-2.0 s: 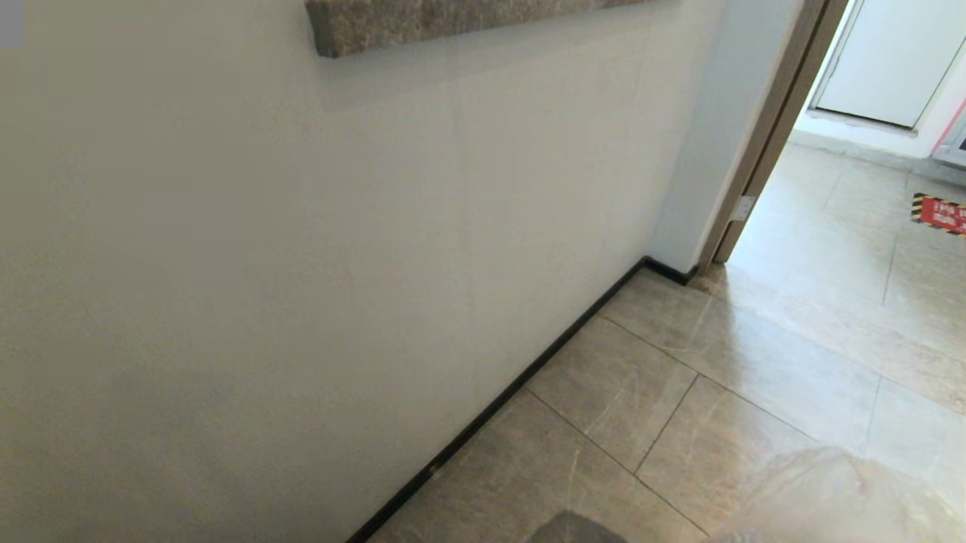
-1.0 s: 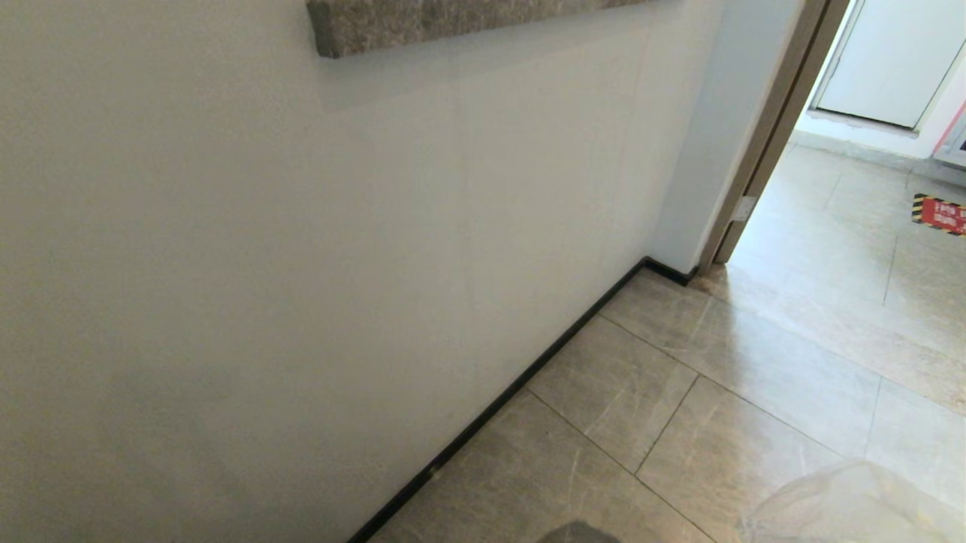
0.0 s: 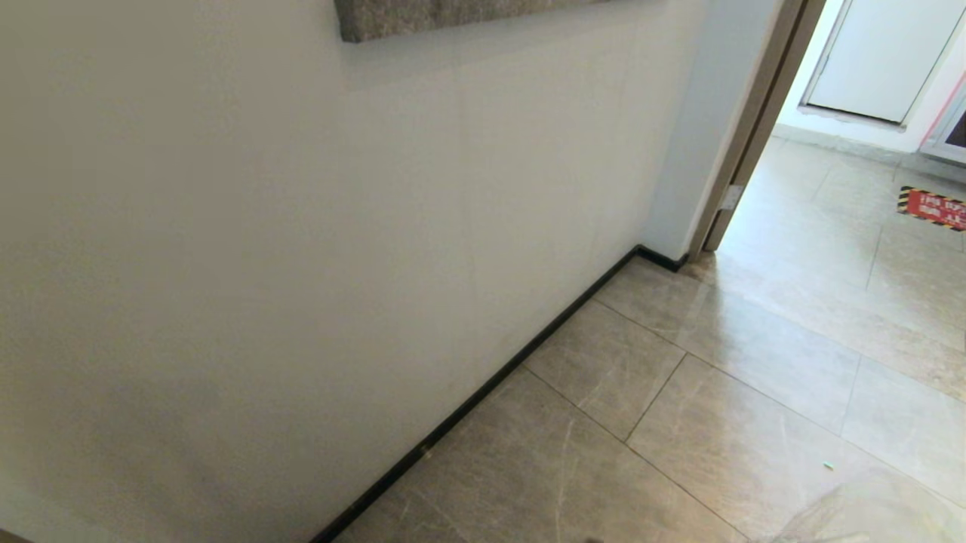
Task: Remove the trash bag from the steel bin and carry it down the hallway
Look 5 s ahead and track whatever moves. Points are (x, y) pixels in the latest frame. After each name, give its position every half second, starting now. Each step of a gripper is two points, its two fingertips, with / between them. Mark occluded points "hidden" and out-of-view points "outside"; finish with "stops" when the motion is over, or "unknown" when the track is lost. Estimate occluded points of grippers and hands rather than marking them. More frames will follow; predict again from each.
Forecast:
translucent plastic trash bag: (878, 519) (877, 514) (875, 512) (865, 511) (862, 512) (865, 513) (868, 513) (864, 510) (859, 503) (855, 501) (835, 488)

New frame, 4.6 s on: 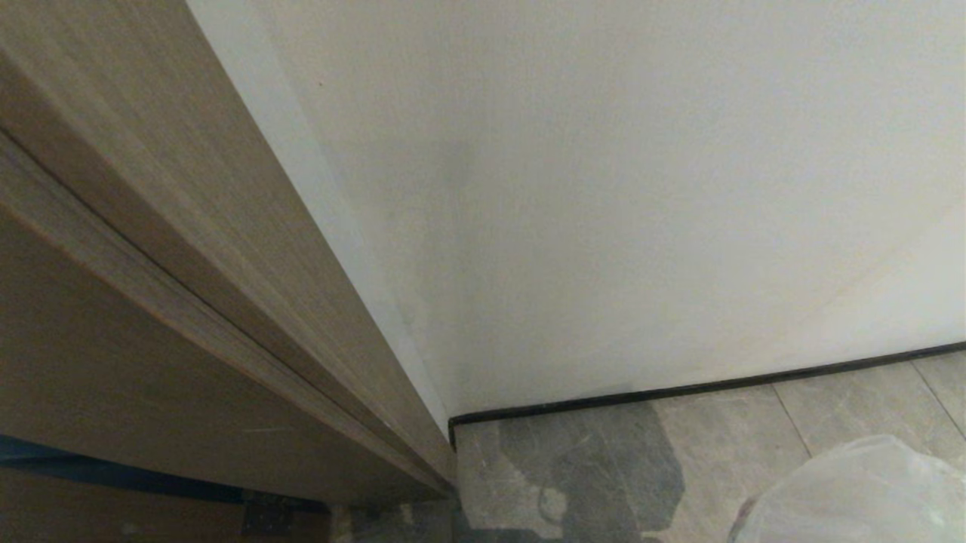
translucent plastic trash bag: (854, 501) (831, 485) (807, 470) (780, 458) (740, 460) (708, 453) (656, 460) (649, 471) stops
robot's right gripper: outside outside (961, 455)/(963, 455) (841, 424)/(842, 423) (780, 418)/(781, 417) (755, 429)/(765, 421) (739, 430)/(778, 405) (804, 404)/(835, 394) (914, 429)/(916, 428) outside outside

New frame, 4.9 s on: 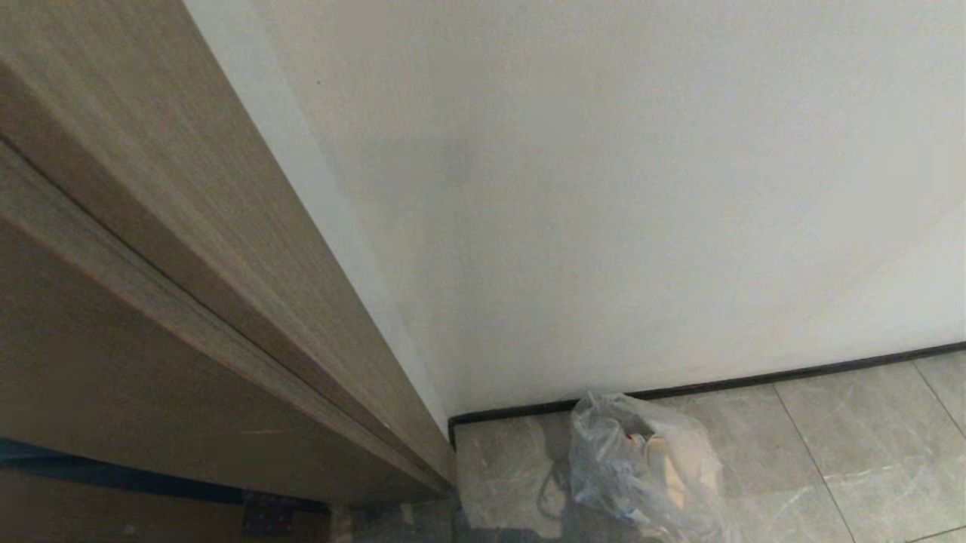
translucent plastic trash bag: (649, 471) (649, 471) (649, 471) (649, 471) (649, 471) (649, 471) (649, 471) (648, 473) (644, 483) (641, 499) (639, 509)

